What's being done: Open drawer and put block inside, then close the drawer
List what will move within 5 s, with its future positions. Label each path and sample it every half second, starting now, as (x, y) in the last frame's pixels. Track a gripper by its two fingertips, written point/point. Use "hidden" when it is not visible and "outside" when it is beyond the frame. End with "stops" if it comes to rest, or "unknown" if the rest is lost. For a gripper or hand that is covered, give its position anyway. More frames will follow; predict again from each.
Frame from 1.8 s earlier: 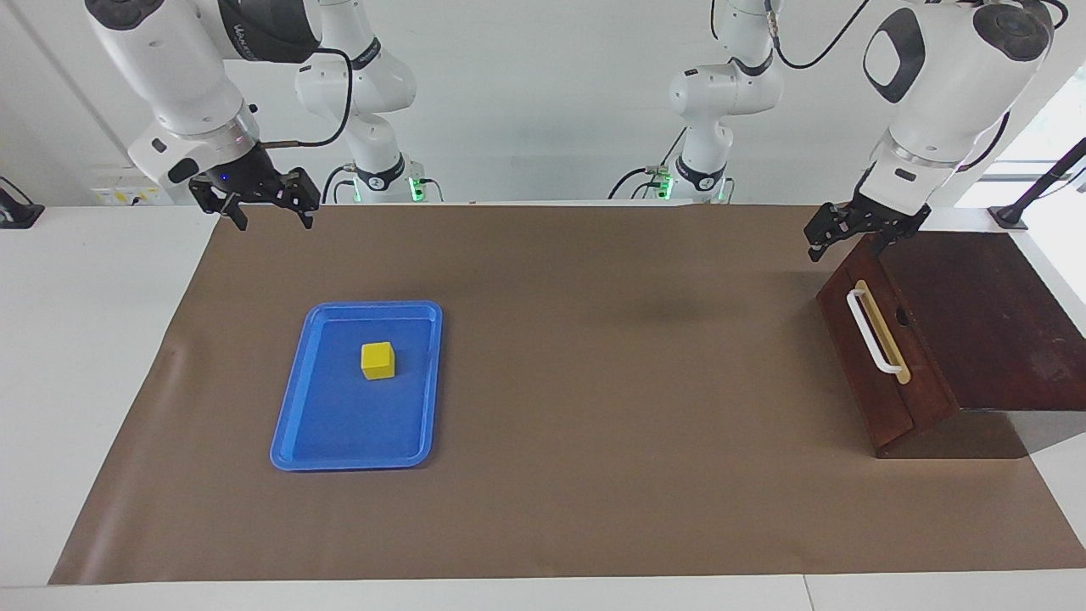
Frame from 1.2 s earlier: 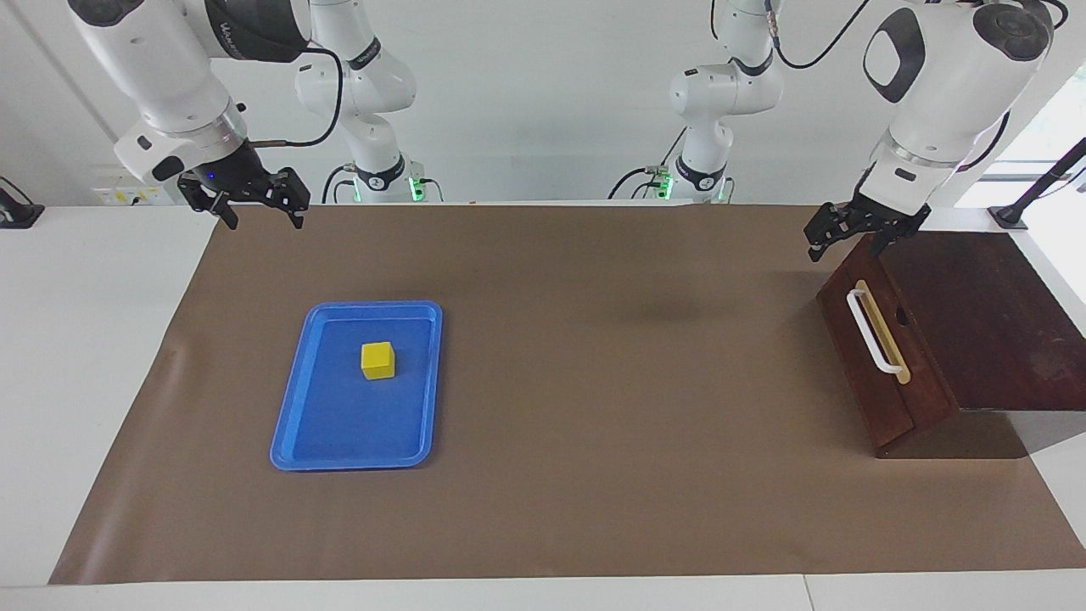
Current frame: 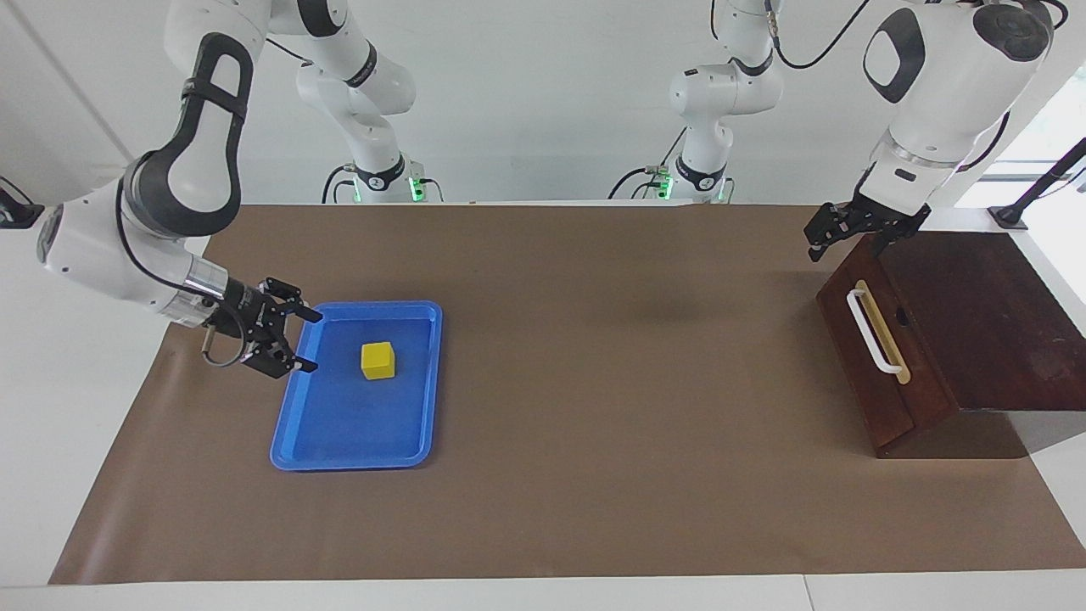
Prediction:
yellow block: (377, 360) (377, 360) (377, 360) (377, 360) (377, 360) (377, 360) (378, 357) (380, 355) (397, 356) (461, 351) (553, 337)
robot's right gripper: (319, 321)/(315, 367) (346, 330)/(348, 372) (356, 331)/(360, 370) (362, 338)/(362, 377) (366, 339)/(365, 378) (375, 341)/(375, 379) (378, 342)/(377, 378) (379, 350)/(379, 372) (383, 356)/(383, 379) (462, 346)/(465, 371) (564, 328)/(567, 353)

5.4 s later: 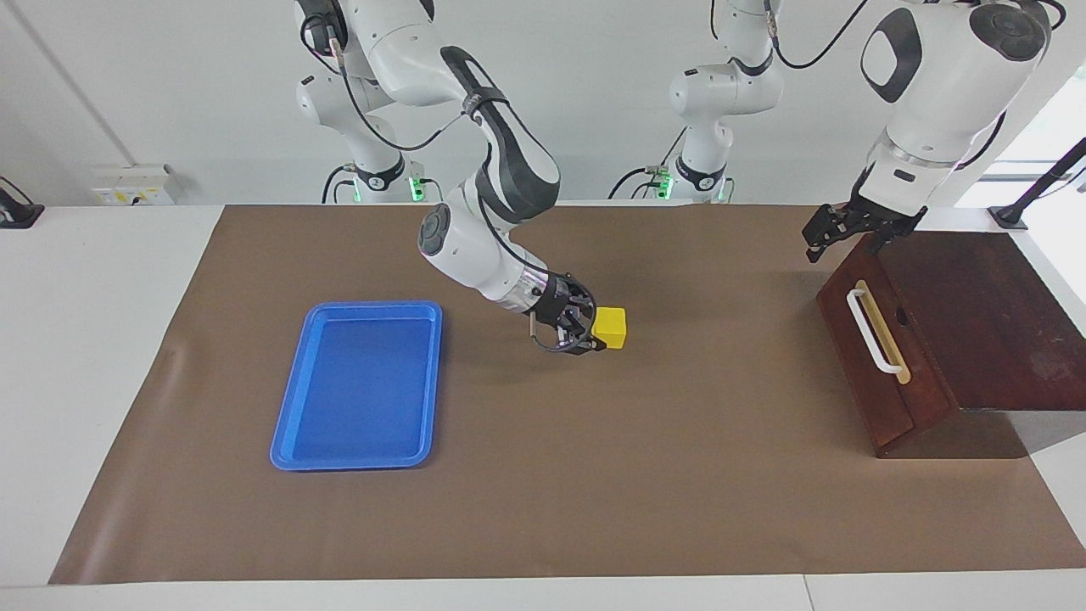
wooden drawer with white handle: (935, 338) (935, 338) (935, 338) (935, 338) (935, 338) (932, 338) (875, 338) (854, 338) stops
robot's left gripper: (815, 257)/(869, 250) (804, 272)/(836, 244) (790, 292)/(817, 260) (800, 329)/(853, 311) (844, 342)/(903, 334) (822, 352)/(878, 348) (763, 357)/(817, 352) (734, 355)/(787, 348) (747, 338)/(800, 325) (721, 345)/(747, 307) (667, 349)/(662, 304)

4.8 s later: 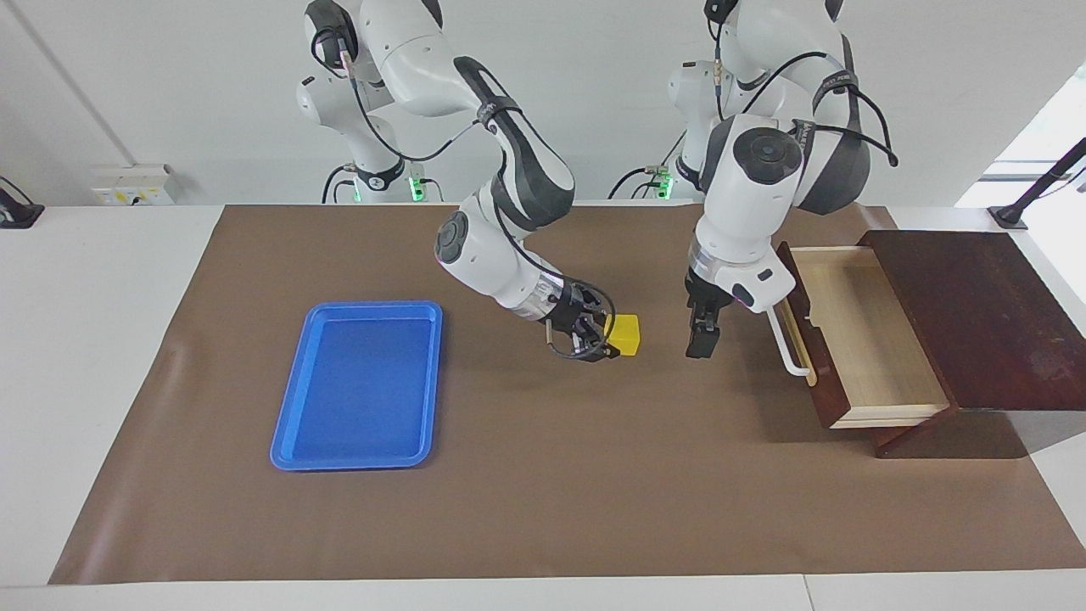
yellow block: (623, 334) (623, 334) (621, 334) (621, 334) (621, 334) (661, 330) (833, 298) (851, 315) (838, 319) stops
robot's left gripper: (695, 354)/(695, 309) (630, 351)/(629, 308) (629, 356)/(624, 324) (629, 355)/(625, 329) (631, 355)/(627, 330) (704, 335)/(698, 308) (853, 317)/(841, 289) (867, 335)/(857, 308) (849, 338)/(839, 313) (846, 338)/(836, 314) (877, 334)/(858, 290)
robot's right gripper: (613, 329)/(616, 354) (613, 329)/(616, 354) (613, 329)/(616, 354) (613, 329)/(616, 354) (612, 328)/(616, 356) (603, 325)/(607, 366) (533, 324)/(538, 365) (409, 287)/(427, 321) (283, 258)/(322, 275) (237, 235)/(292, 240) (240, 236)/(299, 238)

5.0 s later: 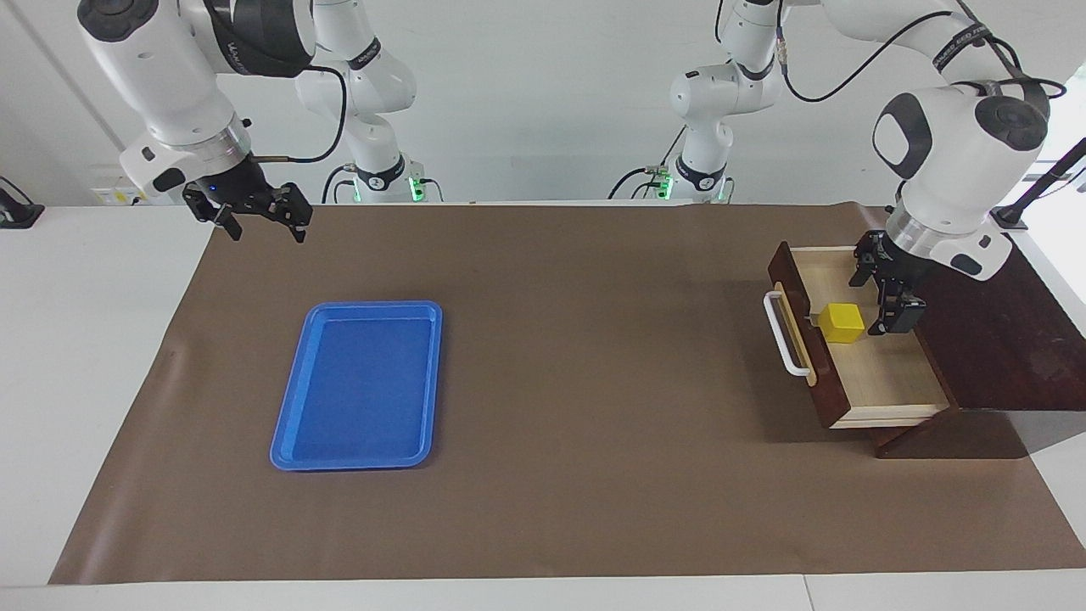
wooden drawer with white handle: (853, 338) (853, 338) (857, 337) (890, 337) (933, 338) stops
robot's left gripper: (877, 332)/(857, 288) (796, 345)/(784, 301) (812, 349)/(799, 304) (866, 347)/(848, 304) (911, 346)/(888, 303) (901, 337)/(893, 293) (850, 269)/(882, 241) (810, 250)/(860, 240) (817, 236)/(870, 229) (821, 237)/(876, 232) (822, 238)/(878, 234)

